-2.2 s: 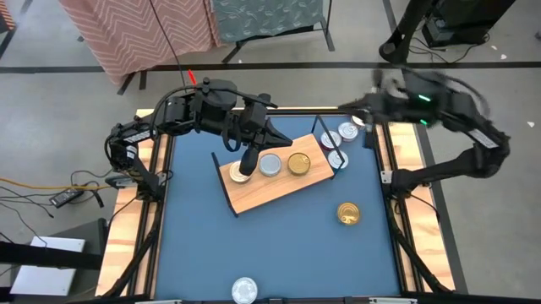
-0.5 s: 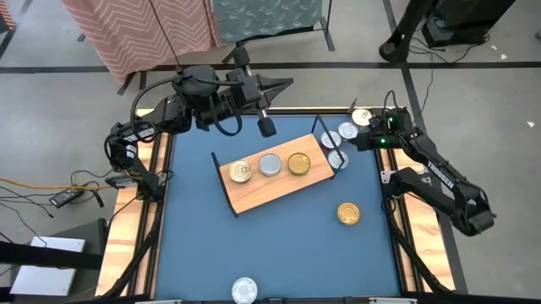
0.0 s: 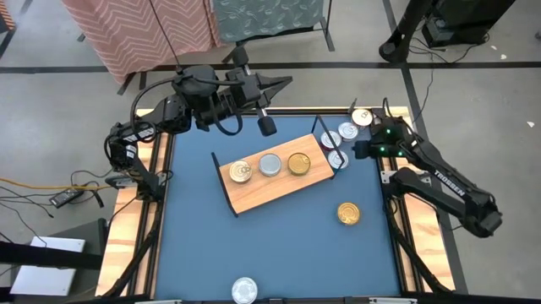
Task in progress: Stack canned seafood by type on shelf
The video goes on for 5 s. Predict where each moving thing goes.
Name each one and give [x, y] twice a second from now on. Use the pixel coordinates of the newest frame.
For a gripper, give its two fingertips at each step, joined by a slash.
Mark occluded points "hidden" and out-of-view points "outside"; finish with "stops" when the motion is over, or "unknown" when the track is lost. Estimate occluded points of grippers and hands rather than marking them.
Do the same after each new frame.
blue can with silver lid: [337, 160] [337, 160] [337, 160] [337, 160] [337, 160] [336, 159] [335, 158] [335, 158] [335, 158] [339, 156] [349, 154]
robot's right gripper: [352, 148]/[352, 148] [353, 159]/[353, 159] [355, 165]/[355, 165] [353, 160]/[353, 160] [351, 153]/[351, 153] [349, 159]/[349, 159] [347, 157]/[347, 157] [344, 150]/[344, 150] [345, 155]/[345, 155] [352, 162]/[352, 162] [361, 164]/[361, 164]

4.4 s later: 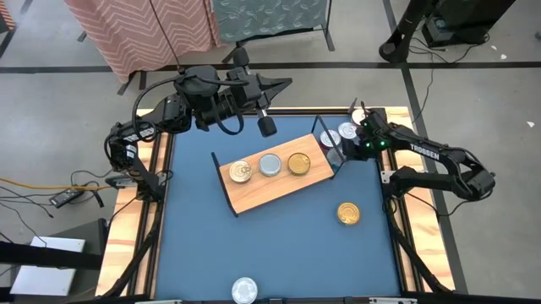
blue can with silver lid: [336, 157] [347, 154] [358, 151] [358, 150] [358, 149] [358, 149] [357, 149] [357, 147] [355, 141] [352, 134] [348, 125]
robot's left gripper: [290, 80]/[290, 81] [290, 80]/[290, 80] [291, 82]/[291, 82] [291, 82]/[291, 82] [291, 82]/[291, 82] [291, 87]/[291, 88] stops
robot's right gripper: [349, 159]/[349, 159] [360, 165]/[360, 165] [369, 153]/[369, 153] [357, 133]/[358, 132] [360, 143]/[366, 141] [358, 141]/[373, 138] [350, 145]/[365, 143] [350, 149]/[366, 148] [353, 149]/[362, 148] [350, 150]/[356, 149] [355, 128]/[361, 126]

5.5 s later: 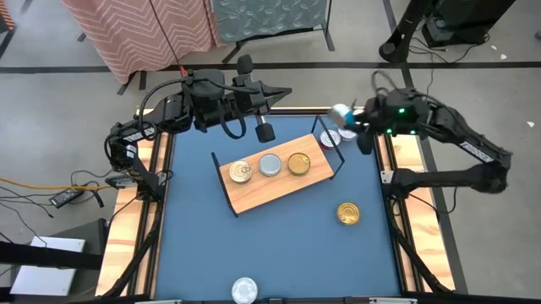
blue can with silver lid: [342, 116] [315, 128] [302, 140] stops
robot's left gripper: [289, 90]/[290, 90] [271, 71]/[272, 72] [272, 72]/[273, 73] [262, 68]/[263, 68] [260, 69]/[260, 70] [261, 76]/[261, 77] [262, 82]/[262, 82] [263, 86]/[263, 87] [263, 88]/[263, 88] [263, 88]/[263, 88] [262, 94]/[262, 94]
robot's right gripper: [344, 127]/[347, 120] [317, 147]/[317, 139] [303, 144]/[303, 136] [307, 149]/[308, 141] [309, 150]/[310, 142] [308, 154]/[309, 146] [306, 161]/[307, 151] [310, 157]/[312, 146] [311, 160]/[312, 149] [302, 135]/[305, 125] [334, 91]/[334, 91]

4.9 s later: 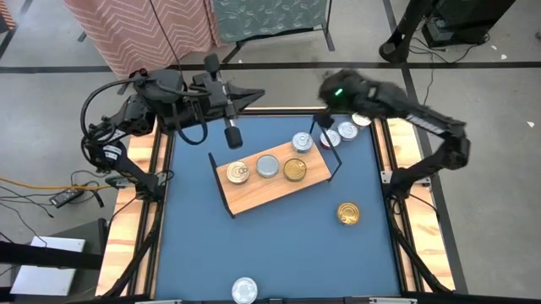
robot's left gripper: [262, 92]/[263, 93] [259, 103]/[260, 104] stops
robot's right gripper: [324, 95]/[325, 95] [350, 108]/[350, 108] [352, 122]/[352, 122] [344, 120]/[344, 120] [359, 122]/[359, 122] [357, 135]/[357, 135] [353, 133]/[353, 133] [350, 133]/[350, 133] [349, 139]/[349, 139] [356, 148]/[356, 148] [352, 151]/[352, 151]

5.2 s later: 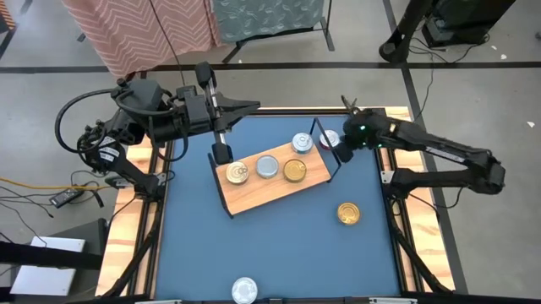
red can with silver lid: hidden [360, 137] [361, 137] [363, 136] [363, 136] [363, 136] [363, 136] [364, 136] [364, 132] [357, 119] [333, 124]
robot's left gripper: [258, 104]/[259, 105] [258, 108]/[258, 109] [258, 118]/[258, 119] [261, 125]/[261, 126] [261, 128]/[262, 129] [262, 129]/[262, 130] [262, 137]/[262, 138] [262, 138]/[262, 138] [262, 138]/[262, 138] [262, 137]/[262, 138] [262, 132]/[262, 133]
robot's right gripper: [341, 139]/[341, 138] [356, 133]/[358, 127] [359, 140]/[361, 124] [366, 150]/[367, 134] [363, 147]/[364, 130] [360, 146]/[359, 130] [361, 145]/[361, 129] [362, 146]/[362, 132] [362, 142]/[362, 135] [352, 112]/[356, 105] [337, 100]/[342, 96]

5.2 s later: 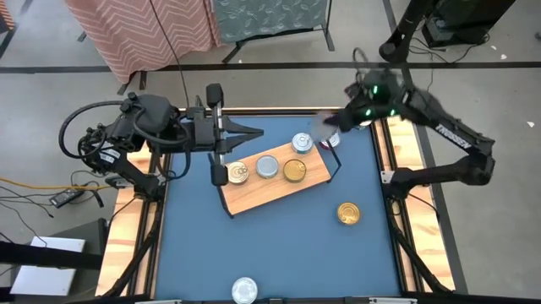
red can with silver lid: [323, 127] [286, 167] [274, 191] [273, 198] [269, 195] [265, 193] stops
robot's left gripper: [262, 133]/[262, 133] [259, 122]/[259, 123] [257, 122]/[257, 123] [256, 126]/[256, 127] [255, 137]/[255, 137] [255, 137]/[255, 137] [254, 139]/[254, 140] [248, 147]/[248, 147] [218, 166]/[218, 166] [206, 166]/[206, 166] [203, 148]/[203, 149]
robot's right gripper: [323, 123]/[327, 120] [286, 172]/[289, 173] [275, 188]/[278, 188] [271, 191]/[276, 190] [269, 185]/[275, 185] [267, 184]/[274, 183] [259, 179]/[264, 177] [270, 169]/[270, 168] [317, 117]/[317, 117] [343, 115]/[343, 115] [342, 131]/[342, 131]

